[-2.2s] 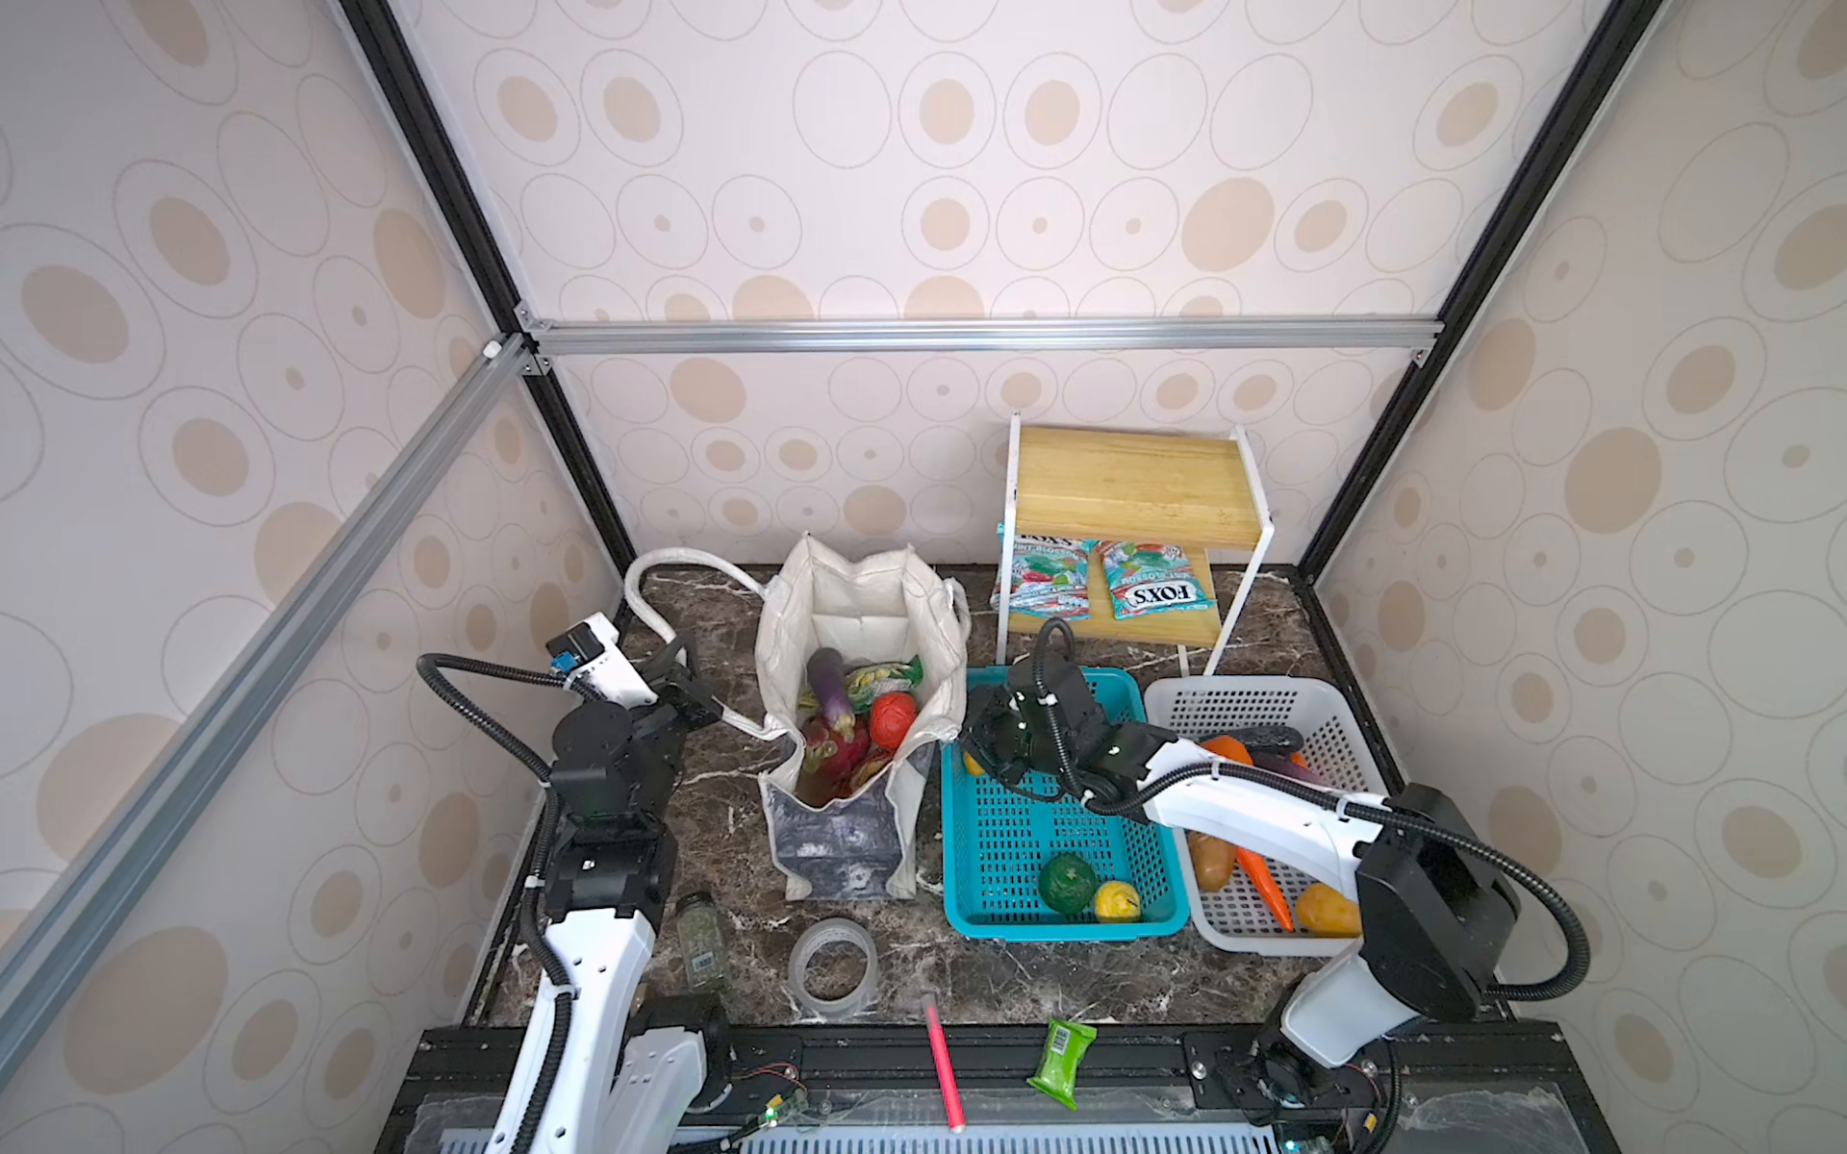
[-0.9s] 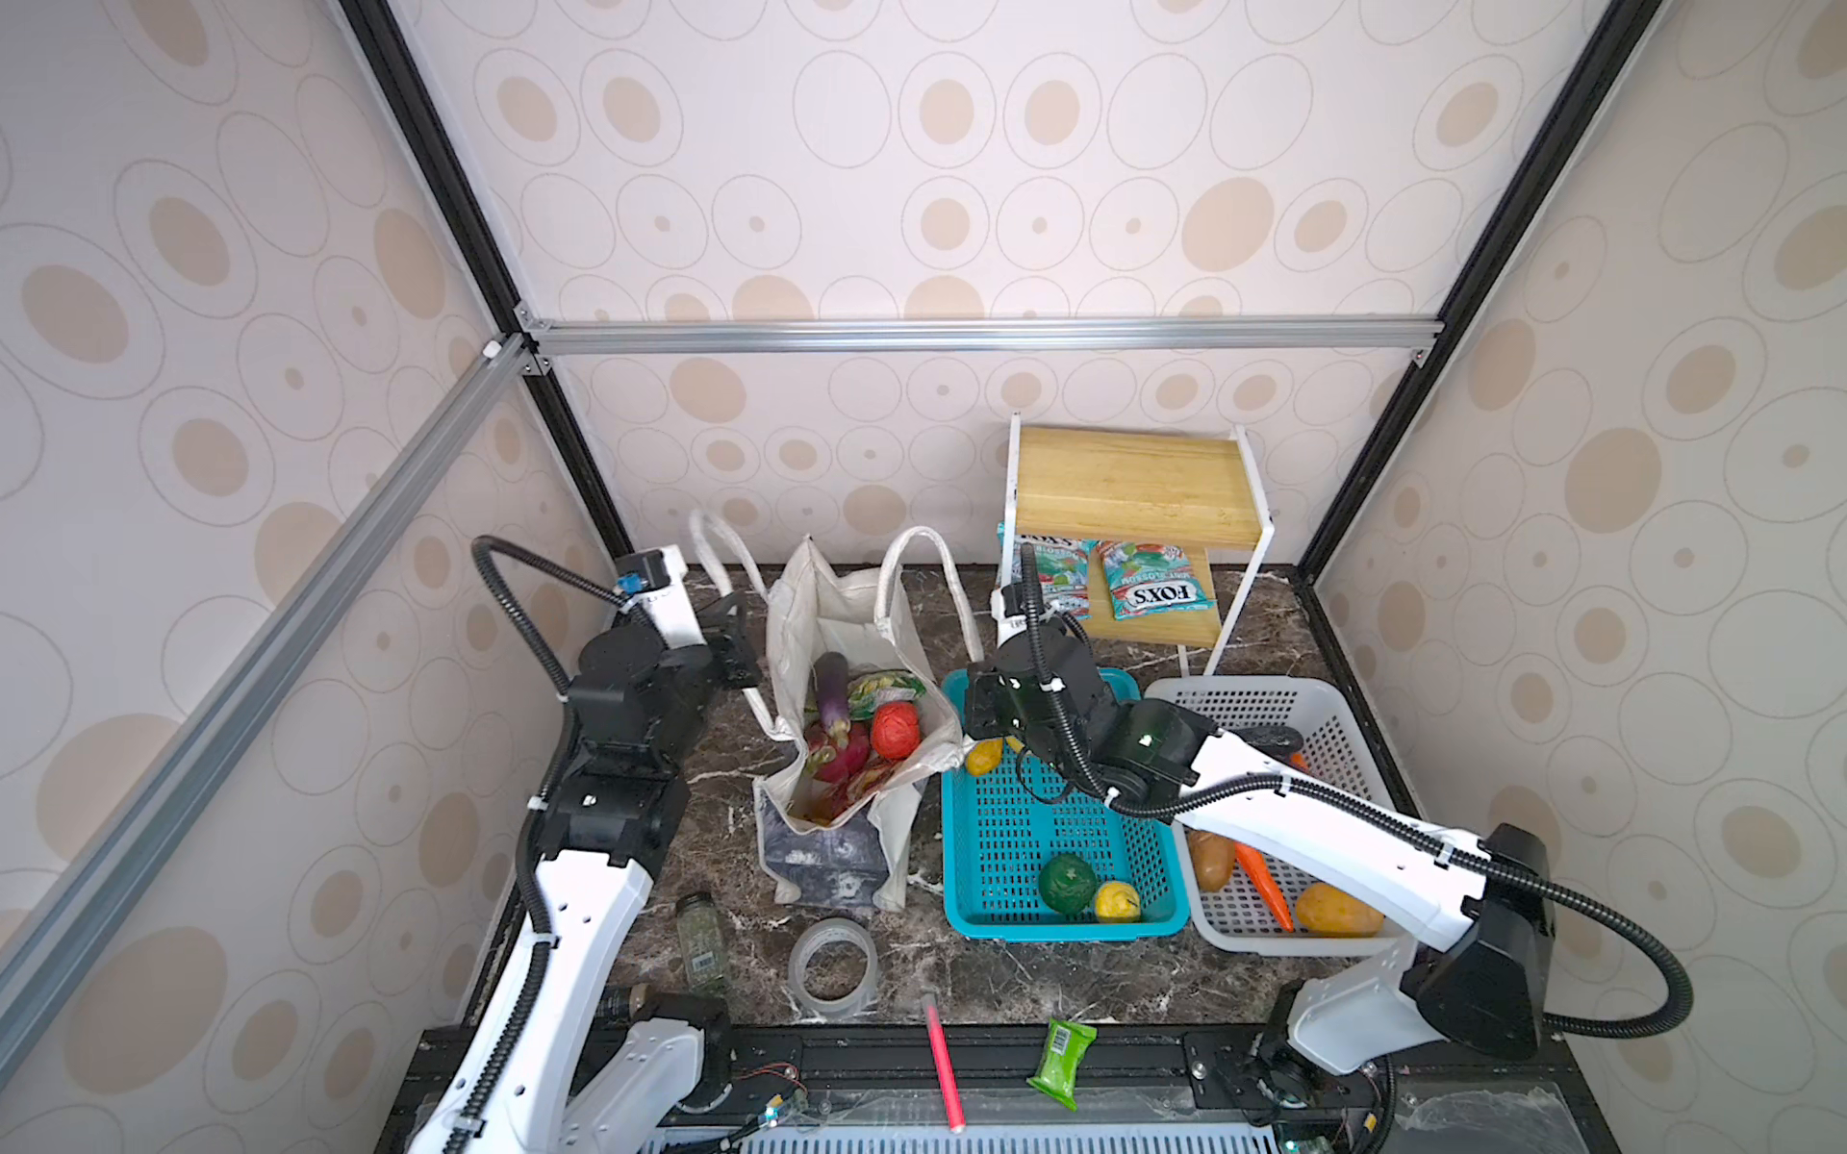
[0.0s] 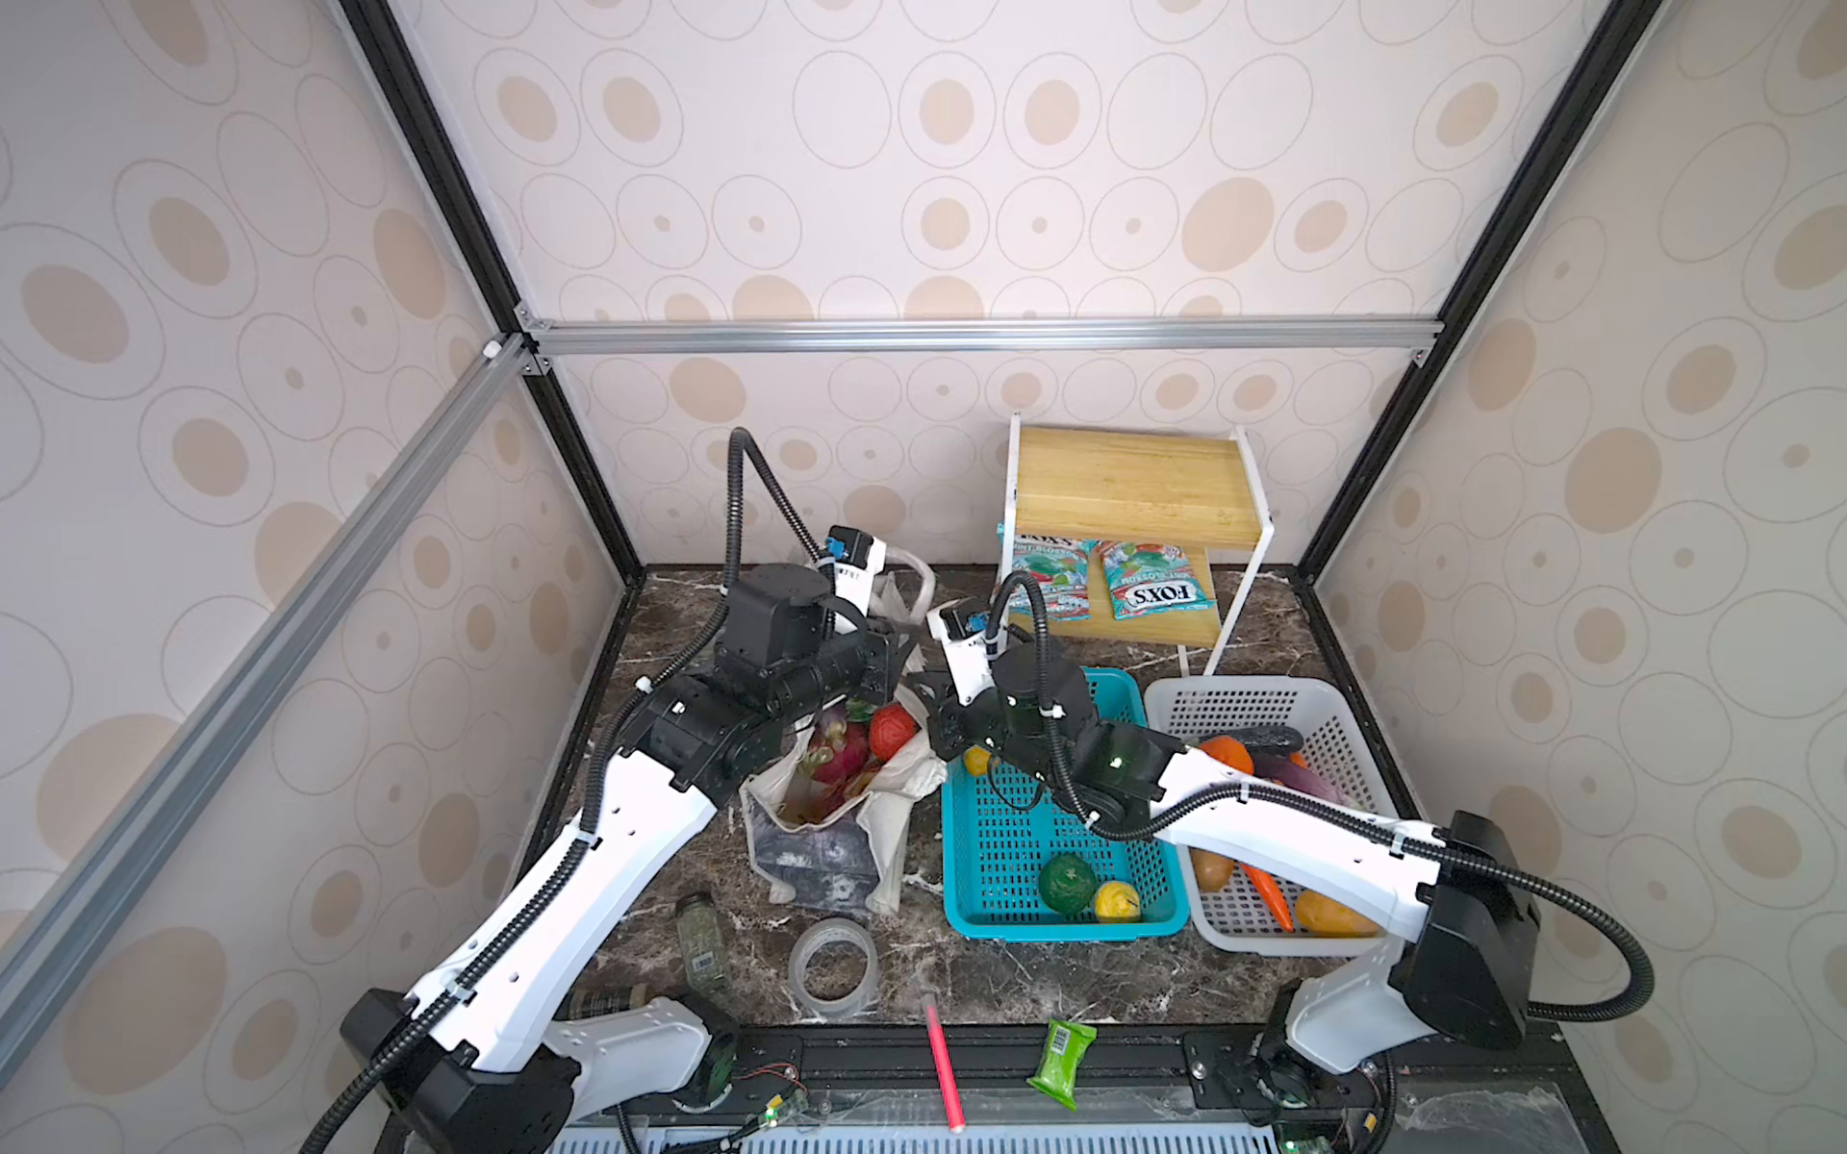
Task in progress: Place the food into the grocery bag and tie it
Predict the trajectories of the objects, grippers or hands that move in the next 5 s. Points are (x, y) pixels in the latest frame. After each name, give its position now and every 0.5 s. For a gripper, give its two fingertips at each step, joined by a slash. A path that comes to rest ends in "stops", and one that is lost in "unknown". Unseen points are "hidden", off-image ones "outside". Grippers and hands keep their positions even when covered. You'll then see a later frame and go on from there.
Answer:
robot's left gripper: (891, 626)/(918, 633) (864, 604)/(906, 600) (879, 582)/(884, 580) (881, 573)/(884, 572) (884, 575)/(886, 573) (875, 603)/(878, 602) (874, 607)/(876, 606) (874, 598)/(876, 597) (882, 591)/(884, 590) (900, 594)/(902, 593) (874, 594)/(876, 593)
robot's right gripper: (908, 674)/(911, 672) (912, 679)/(916, 677) (919, 679)/(923, 677) (924, 693)/(972, 661) (971, 702)/(1012, 677) (913, 714)/(939, 685) (883, 702)/(900, 674) (880, 692)/(892, 672) (879, 693)/(887, 674) (880, 697)/(888, 677) (893, 687)/(893, 686)

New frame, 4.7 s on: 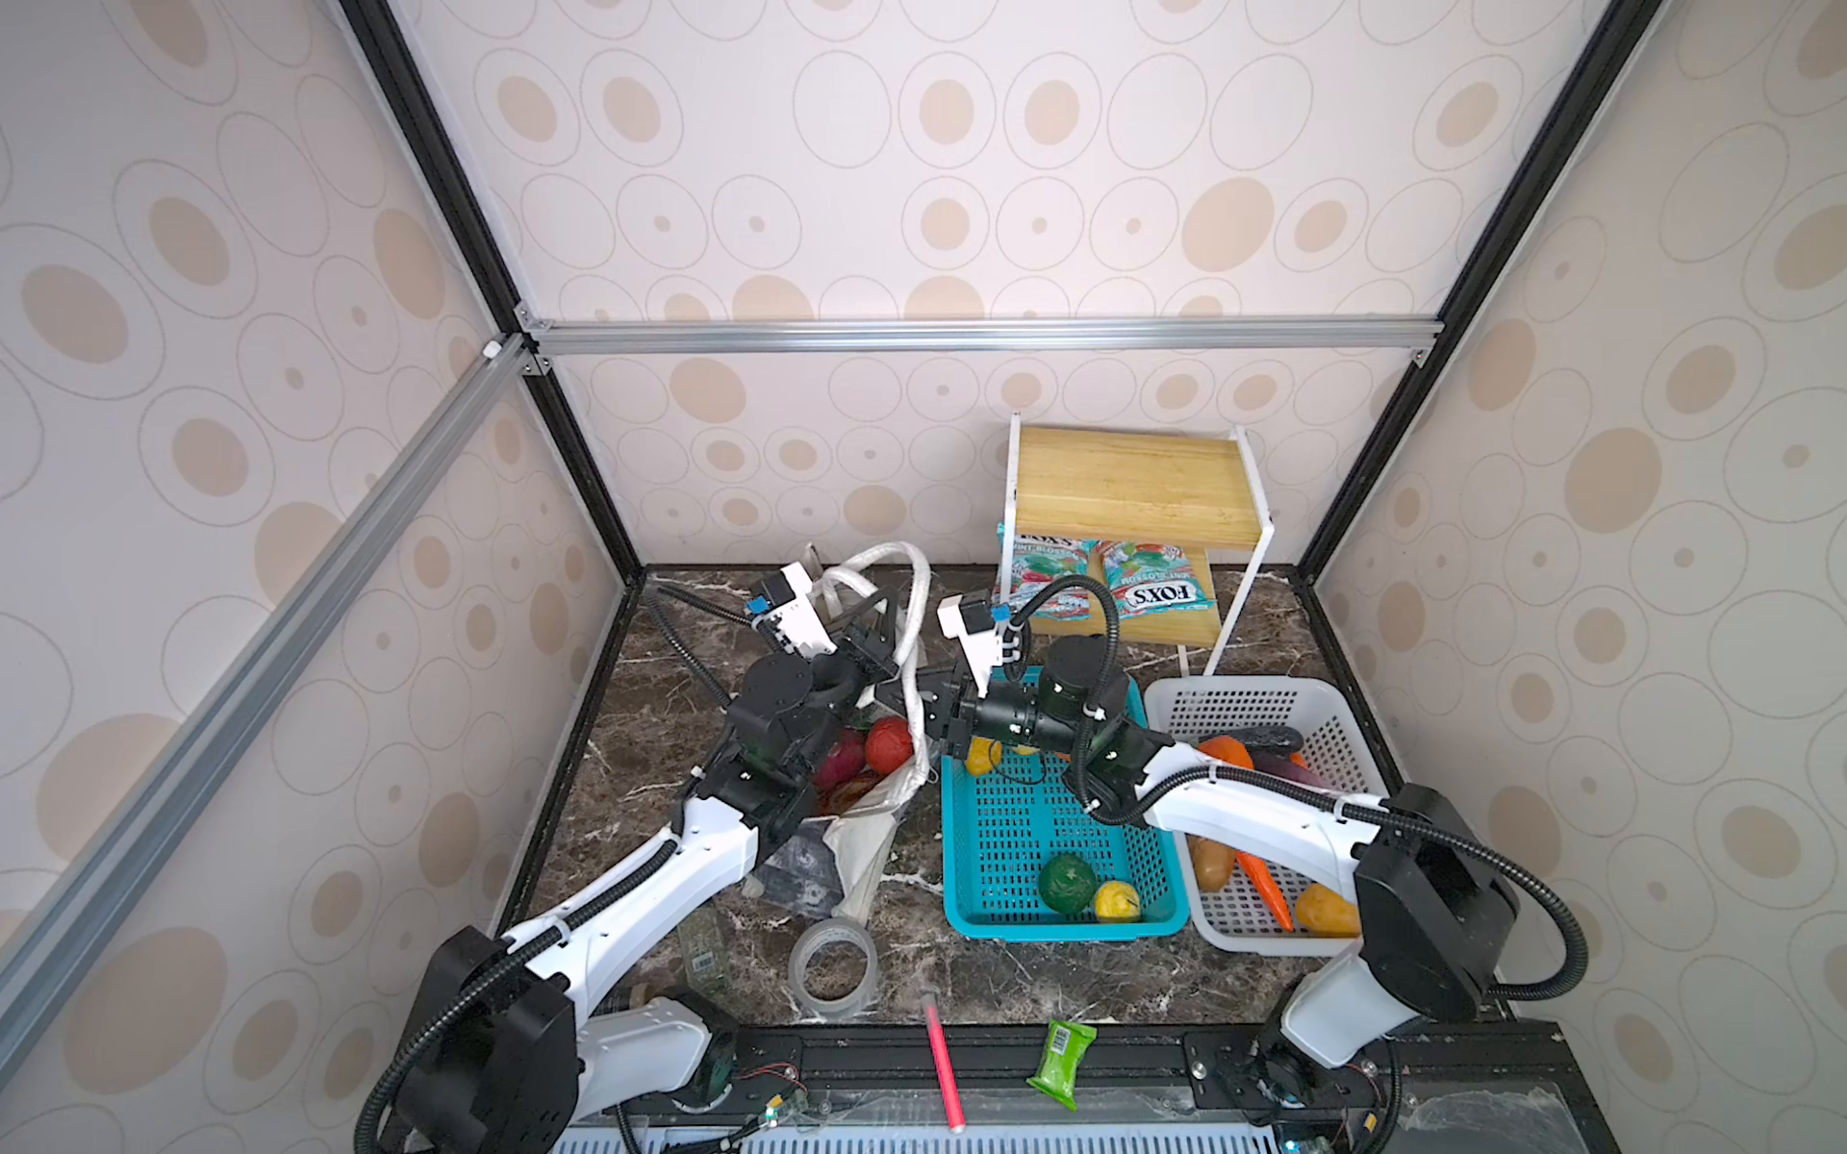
cream canvas tote bag: (851, 733) (837, 733) (828, 724) (820, 716) (817, 713) (805, 692) (793, 689) (785, 695) stops
robot's left gripper: (893, 594)/(895, 593) (831, 574)/(834, 573) (715, 552)/(718, 550) (658, 544)/(660, 541) (637, 589)/(639, 587) (604, 577)/(605, 574) (608, 617)/(611, 612) (543, 637)/(579, 578) (560, 709)/(618, 658) (700, 762)/(767, 728) (639, 784)/(714, 748)
robot's right gripper: (881, 690)/(882, 687) (905, 691)/(906, 690) (943, 648)/(944, 647) (964, 634)/(965, 634) (966, 648)/(967, 648) (937, 592)/(938, 592) (932, 605)/(938, 603) (970, 603)/(1013, 585) (1139, 663)/(1226, 665) (1251, 733)/(1330, 759) (1250, 751)/(1320, 777)

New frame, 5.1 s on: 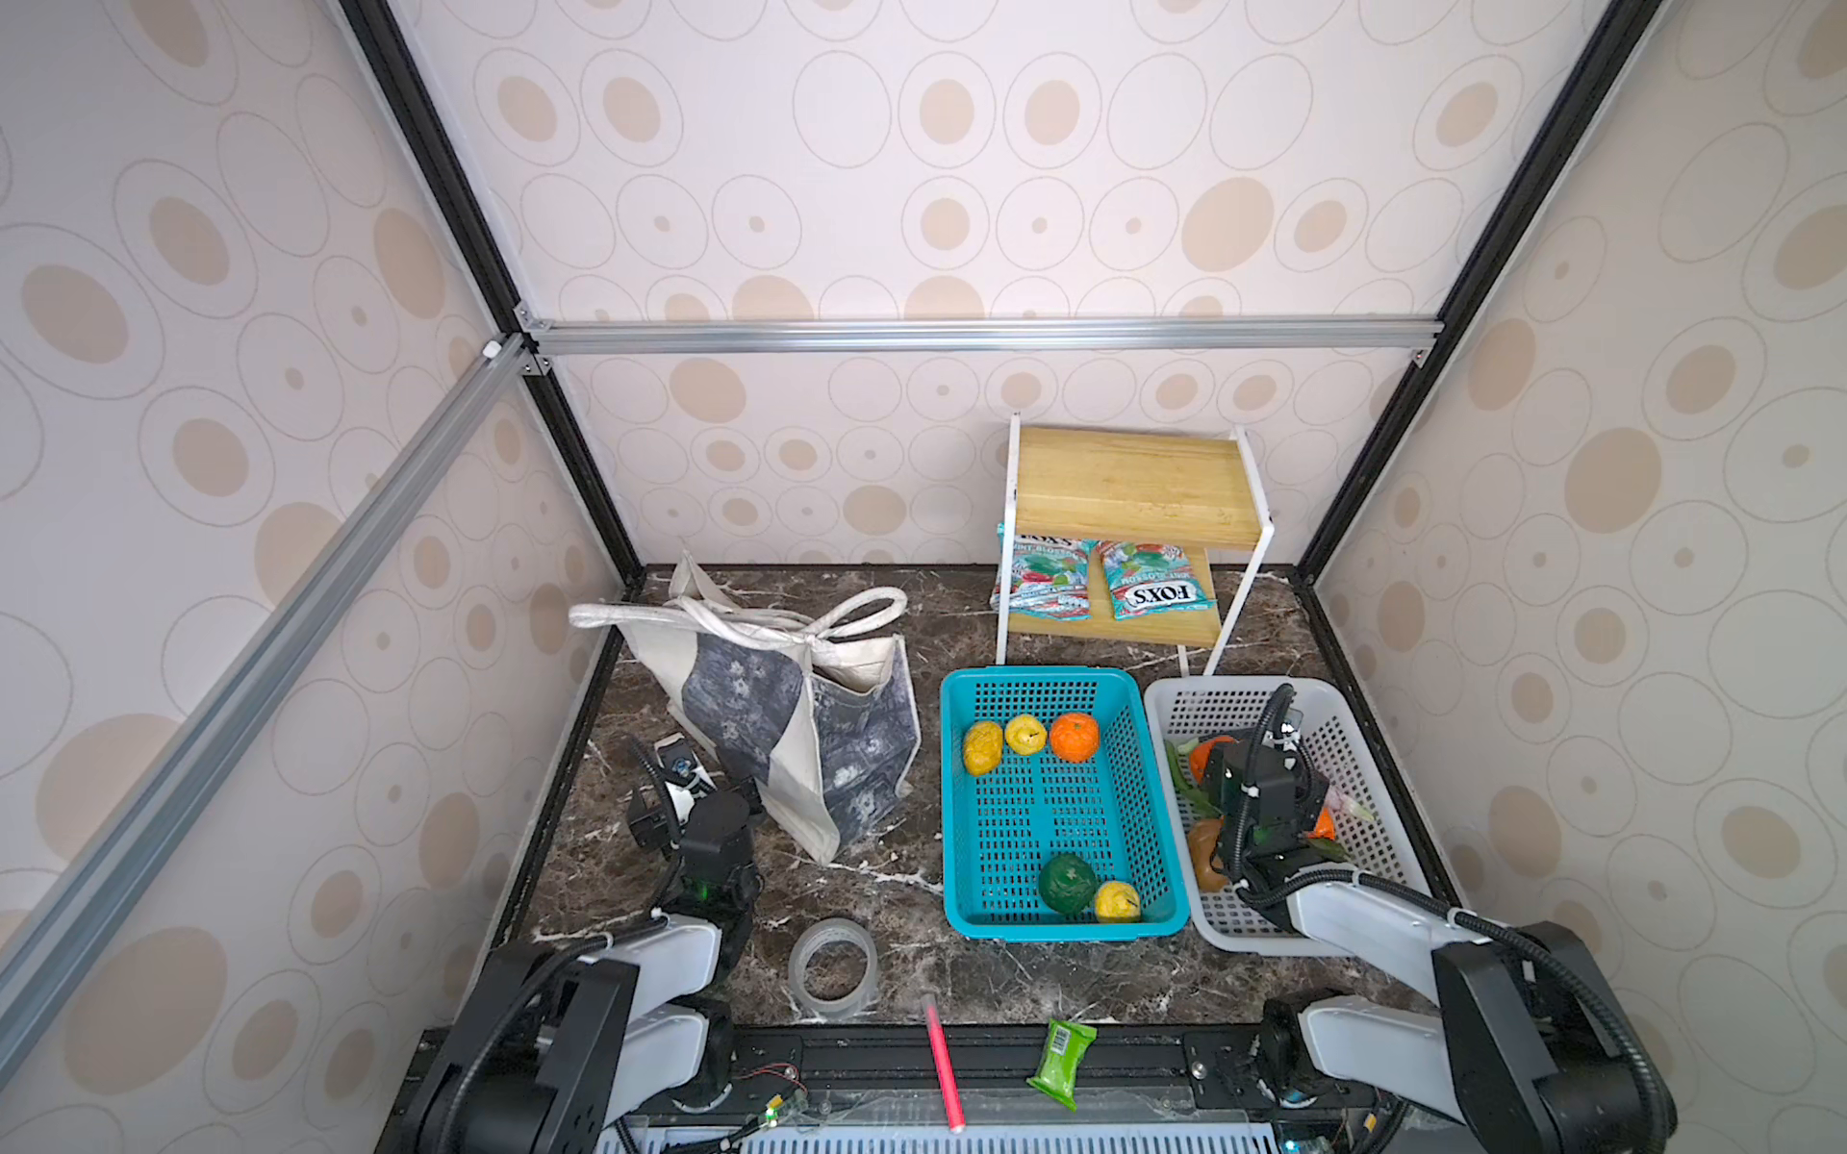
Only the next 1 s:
robot's left gripper: (639, 786)/(713, 752) (664, 743)/(739, 724) (676, 723)/(750, 709)
robot's right gripper: (1244, 747)/(1312, 770) (1195, 725)/(1262, 732) (1194, 723)/(1266, 730)

